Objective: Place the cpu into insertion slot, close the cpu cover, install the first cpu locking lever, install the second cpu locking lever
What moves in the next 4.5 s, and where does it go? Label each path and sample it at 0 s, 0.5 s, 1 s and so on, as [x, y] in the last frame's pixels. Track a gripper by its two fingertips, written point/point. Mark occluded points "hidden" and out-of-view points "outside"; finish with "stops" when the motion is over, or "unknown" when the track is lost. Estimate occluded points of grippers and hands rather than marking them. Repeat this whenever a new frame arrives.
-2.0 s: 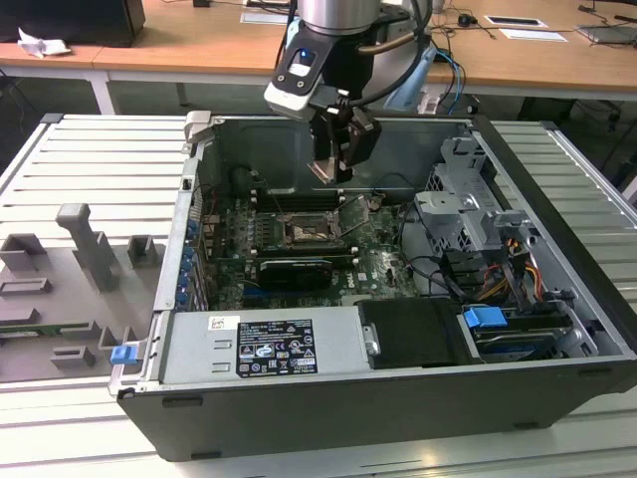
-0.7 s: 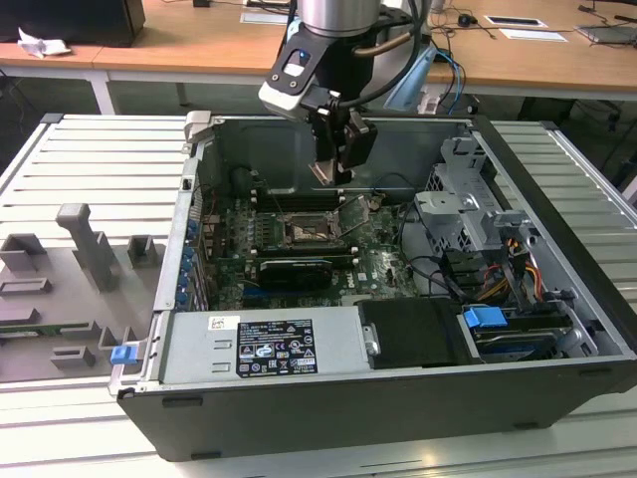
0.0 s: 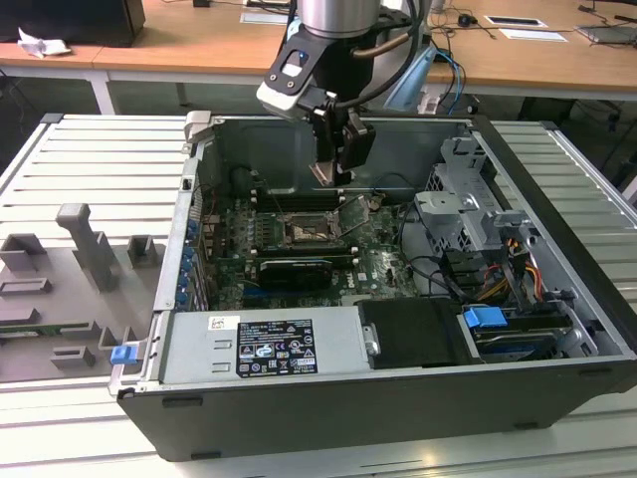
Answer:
silver square CPU chip: [329, 171] [329, 172] [329, 174] [328, 176] [328, 178] [328, 180] [328, 181] stops
gripper: [340, 188]/[326, 168] [339, 189]/[326, 168] [339, 191]/[326, 170] [339, 193]/[325, 172] [339, 195]/[325, 174] [338, 196]/[325, 176] [338, 198]/[325, 177] stops

